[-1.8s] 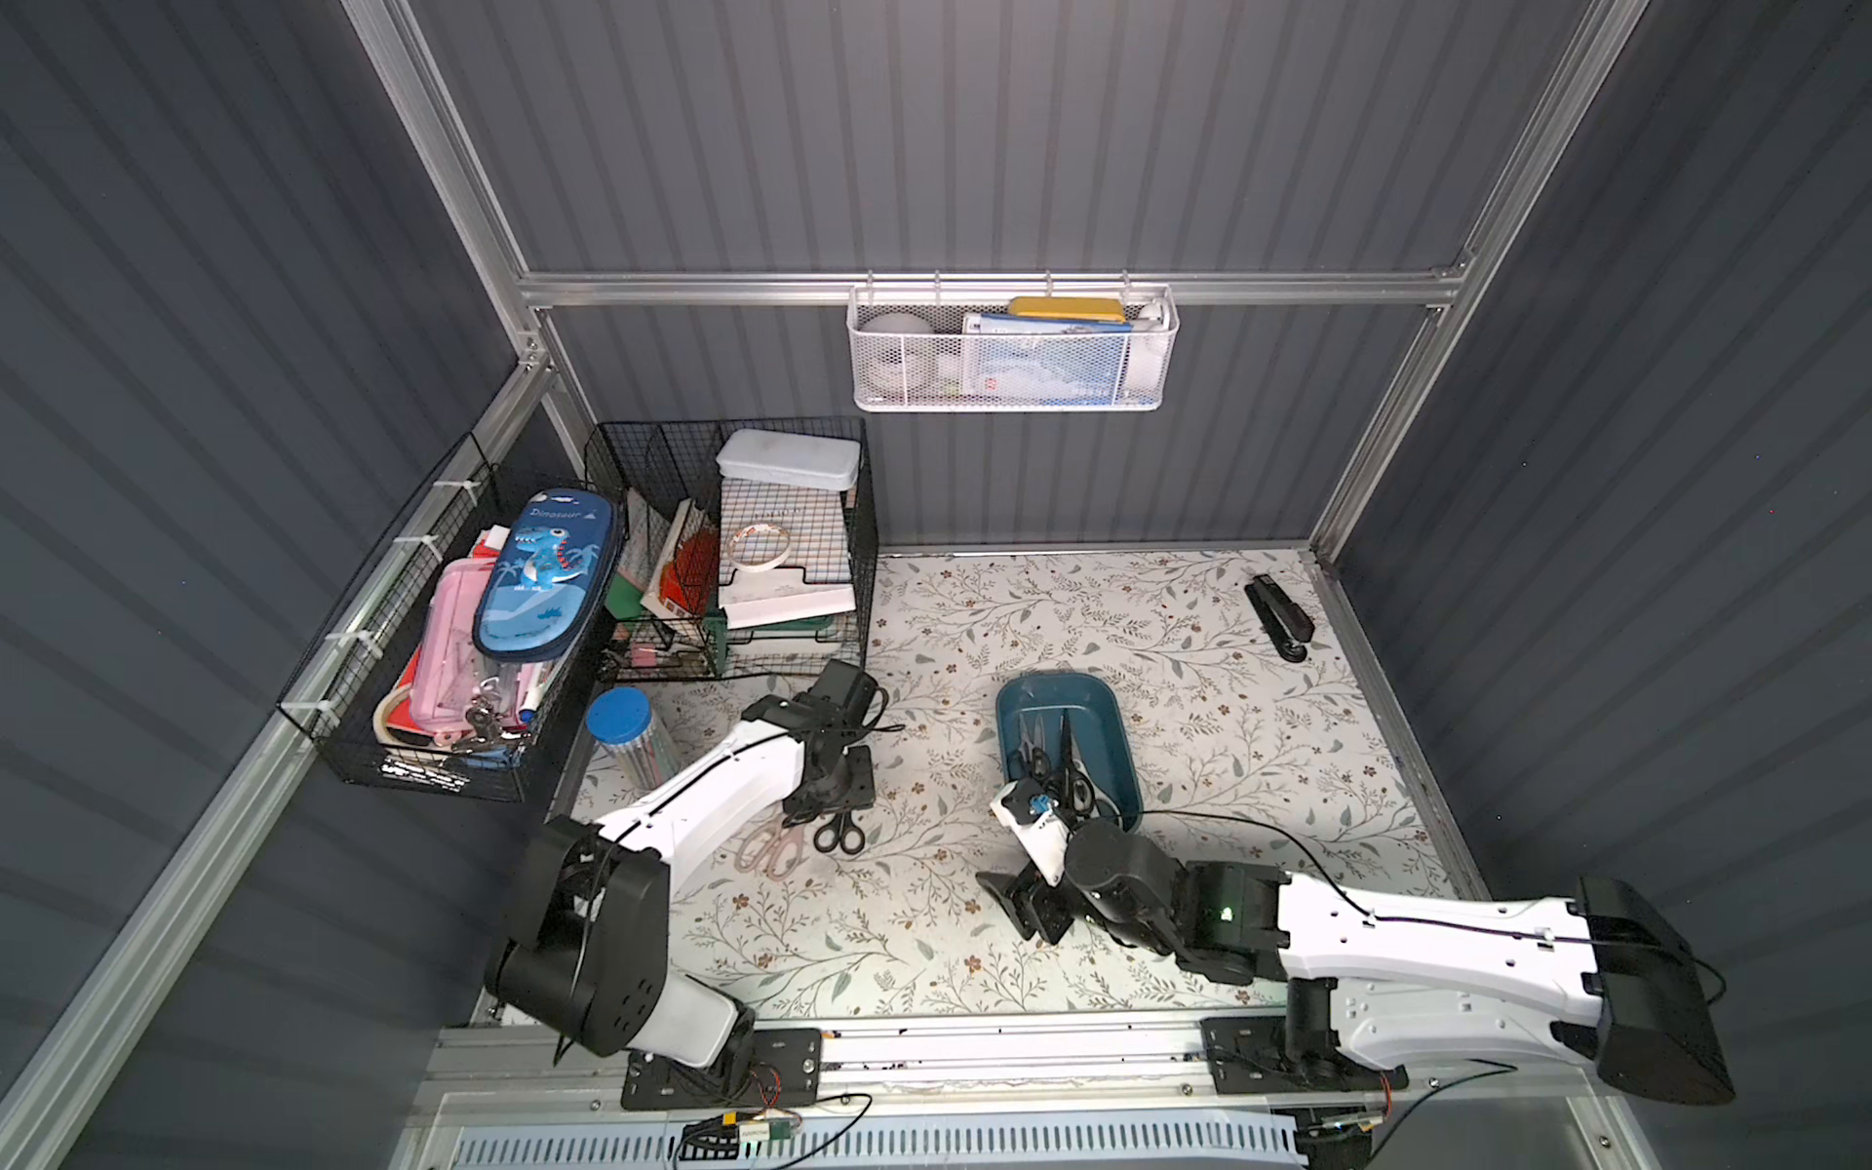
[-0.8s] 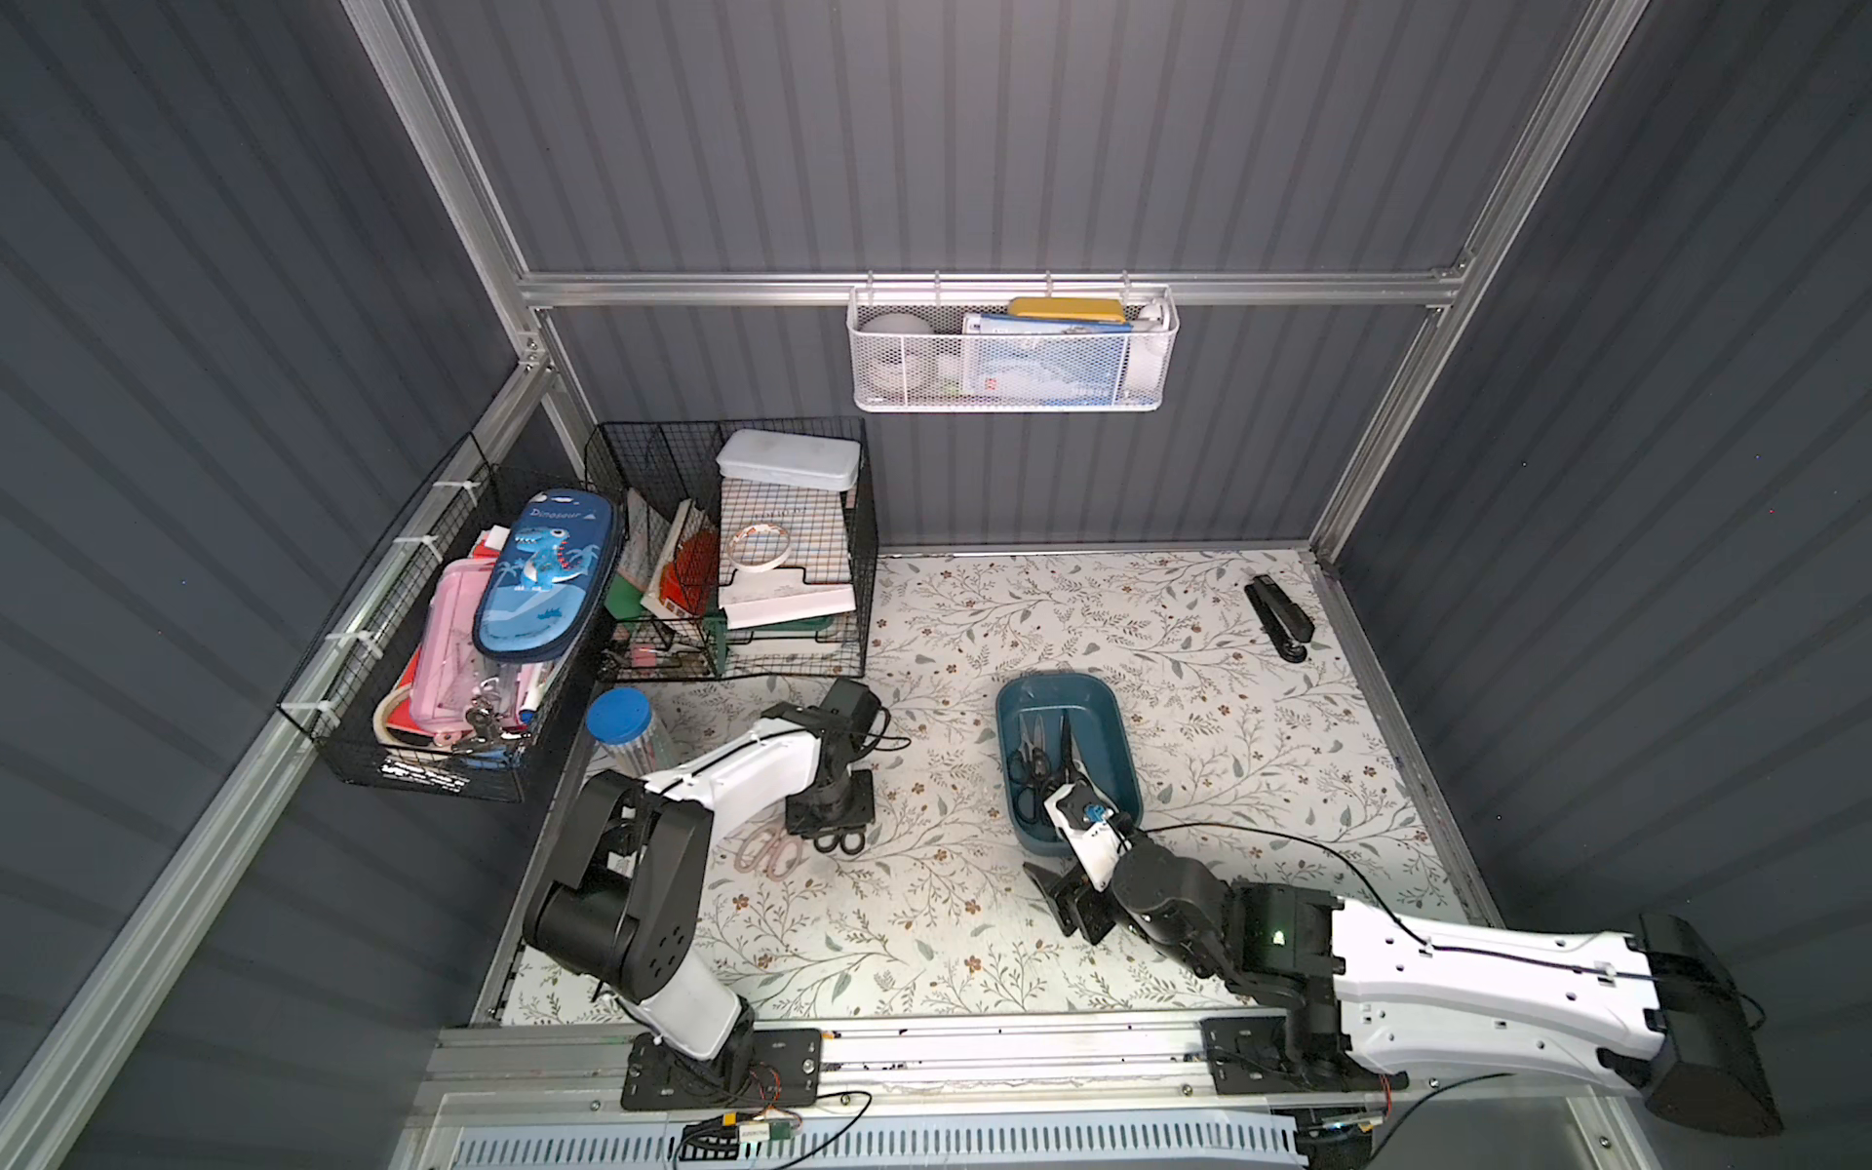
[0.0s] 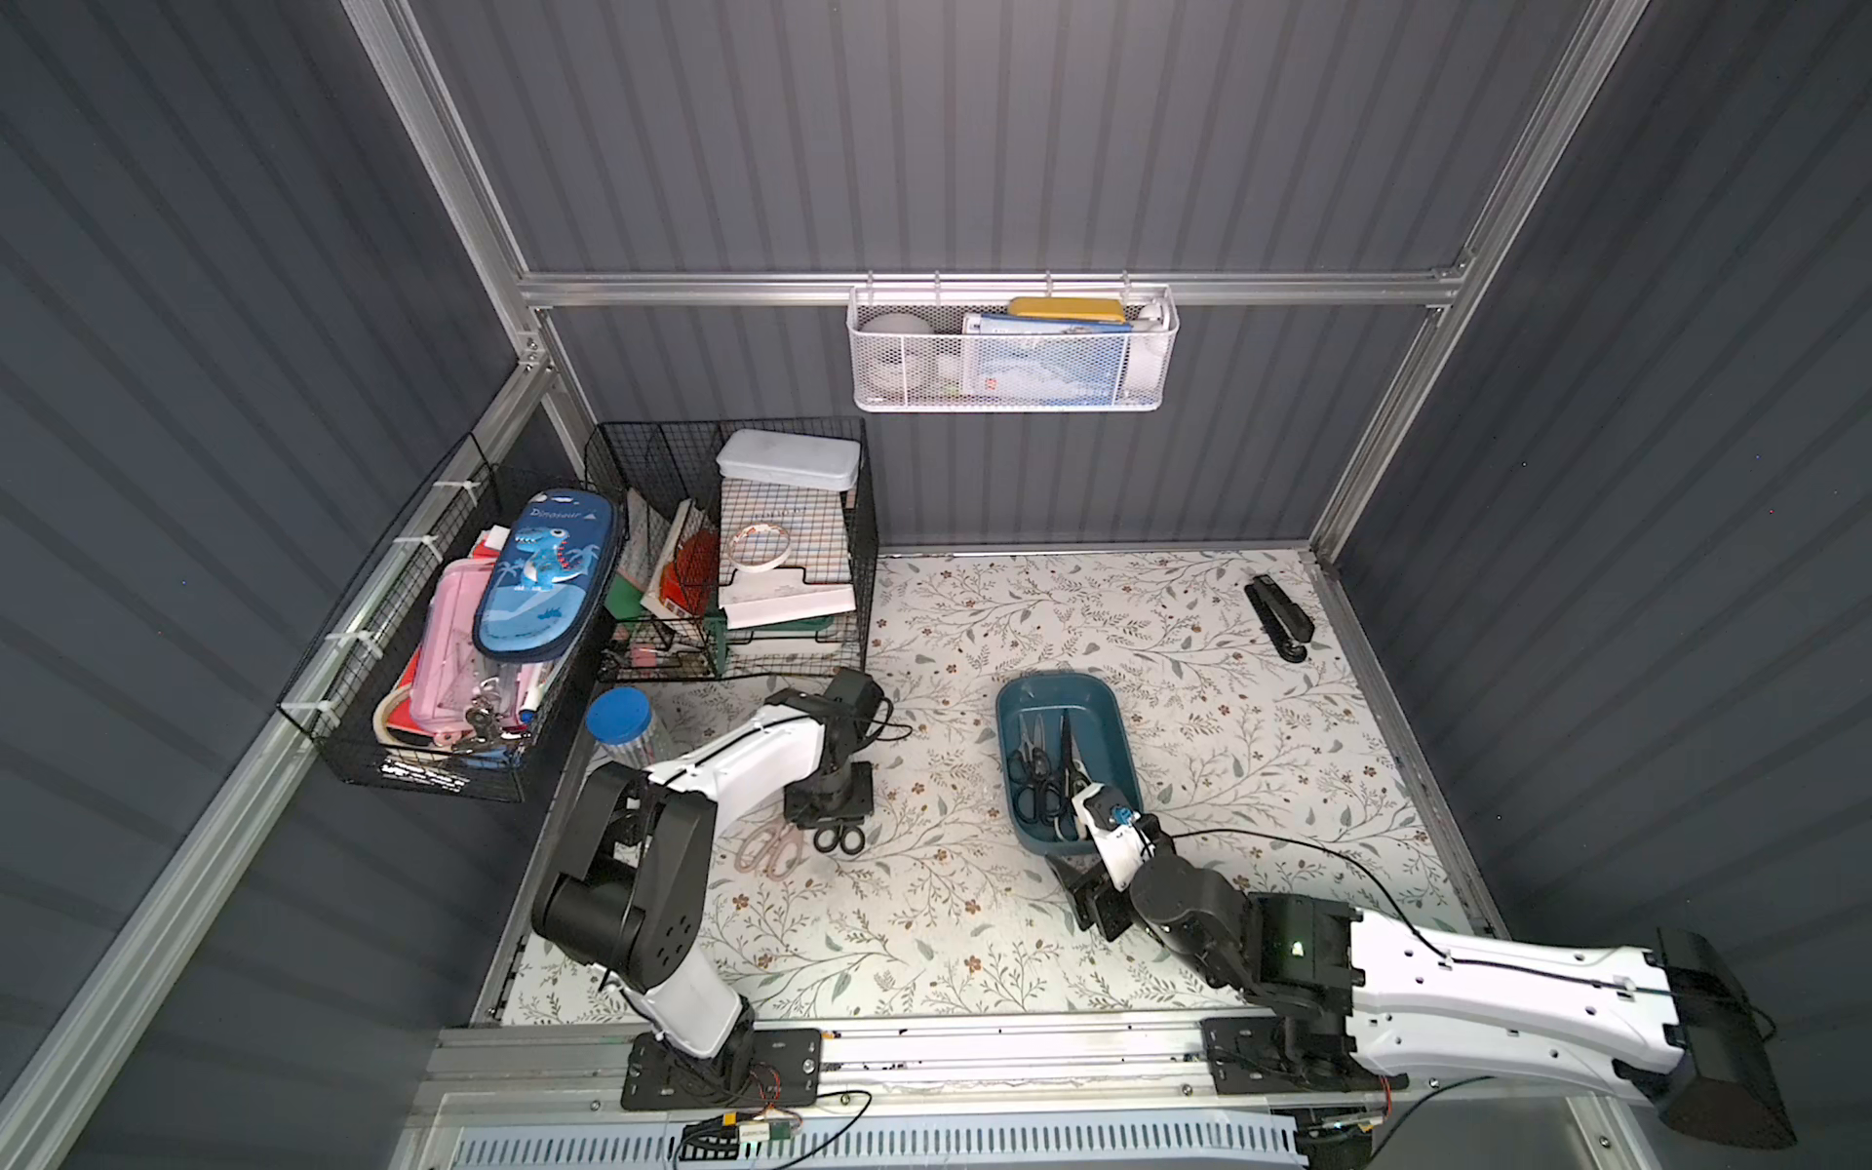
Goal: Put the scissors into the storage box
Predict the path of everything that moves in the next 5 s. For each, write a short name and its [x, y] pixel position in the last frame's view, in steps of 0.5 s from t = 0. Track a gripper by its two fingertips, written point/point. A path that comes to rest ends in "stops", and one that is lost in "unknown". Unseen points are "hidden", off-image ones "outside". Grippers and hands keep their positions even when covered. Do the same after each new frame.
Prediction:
small black scissors: [839, 819] [839, 819] [840, 818] [844, 815] hidden hidden hidden [1033, 781] stops
pink scissors: [787, 819] [787, 819] [787, 819] [787, 819] [787, 819] hidden hidden [787, 819] [787, 819] [805, 816] [832, 810]
left gripper: [819, 816]/[857, 813] [822, 816]/[857, 813] [824, 819]/[854, 816] [833, 817]/[852, 816] [863, 783]/[877, 783] [966, 773]/[981, 773] [1028, 789]/[1046, 790] [992, 756]/[1023, 758] [829, 782]/[870, 769] [772, 807]/[815, 789] [792, 811]/[836, 798]
right gripper: [1047, 857]/[1088, 842] [1050, 857]/[1091, 842] [1048, 859]/[1089, 844] [1052, 856]/[1093, 841] [1097, 837]/[1140, 834] [1144, 825]/[1191, 836] [1144, 832]/[1192, 843] [1130, 839]/[1179, 847] [1068, 849]/[1111, 842] [1054, 849]/[1097, 838] [1078, 842]/[1123, 836]

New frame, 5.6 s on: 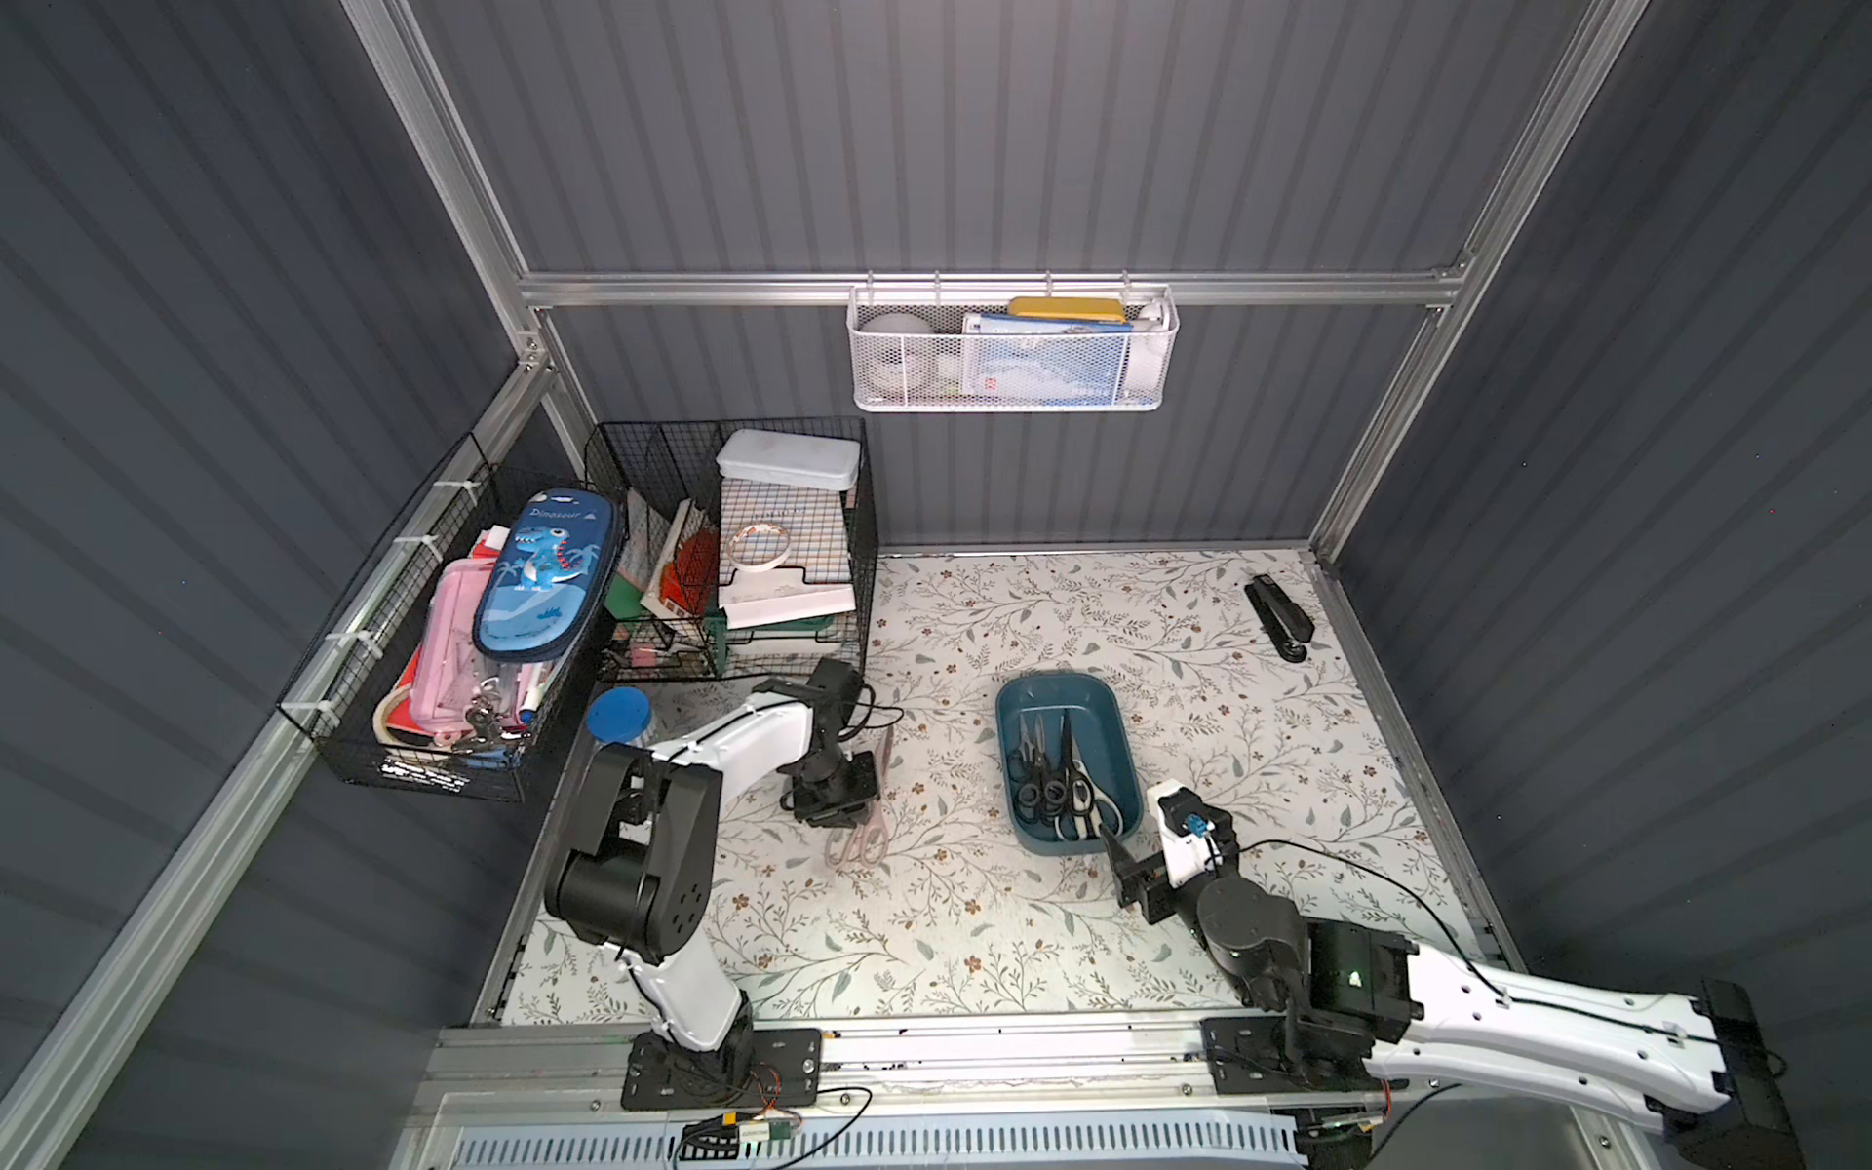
left gripper: [816, 816]/[860, 807] [817, 816]/[863, 806] [827, 831]/[871, 826] [839, 821]/[884, 818] [854, 794]/[900, 791] [861, 794]/[908, 791] [851, 825]/[893, 820] [851, 831]/[887, 825] [863, 821]/[889, 818] [864, 813]/[890, 810] [870, 796]/[897, 793]
right gripper: [1106, 834]/[1152, 834] [1088, 839]/[1134, 836] [1059, 852]/[1103, 840] [1051, 849]/[1096, 838] [1058, 836]/[1104, 832] [1070, 828]/[1116, 828] [1078, 839]/[1125, 835] [1086, 847]/[1133, 841] [1112, 840]/[1162, 845] stops

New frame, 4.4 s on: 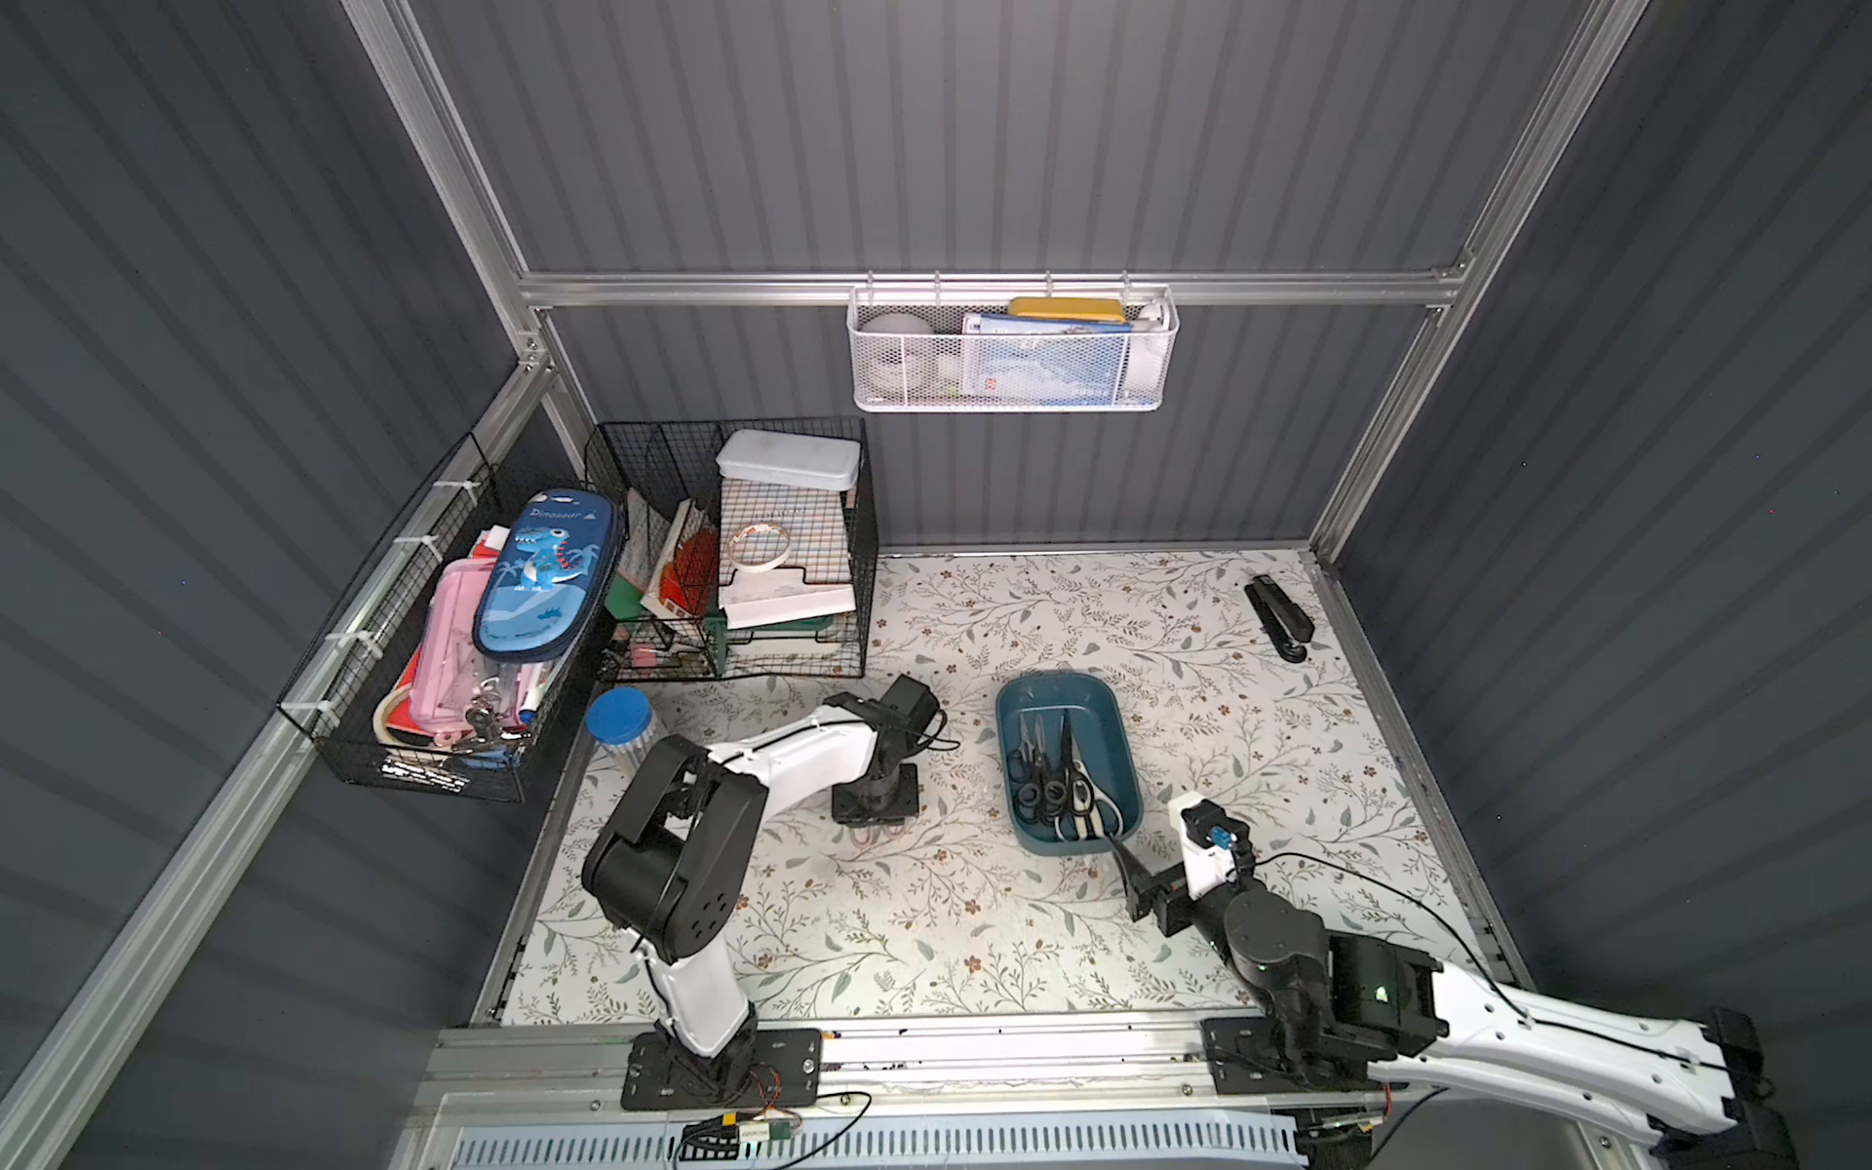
left gripper: [863, 816]/[889, 813] [869, 799]/[895, 796] [877, 801]/[900, 800] [884, 806]/[903, 806] [909, 755]/[927, 755] [1002, 761]/[1019, 761] [1055, 789]/[1078, 789] [1034, 755]/[1070, 751] [799, 763]/[892, 762] [730, 748]/[827, 748] [698, 731]/[787, 717]
right gripper: [1114, 842]/[1164, 845] [1112, 840]/[1162, 845] [1108, 841]/[1158, 845] [1107, 844]/[1155, 845] [1114, 842]/[1162, 847] [1123, 836]/[1174, 846] [1126, 834]/[1179, 845] [1122, 836]/[1175, 845] [1180, 756]/[1272, 765] [1231, 734]/[1320, 755] [1214, 727]/[1297, 746]

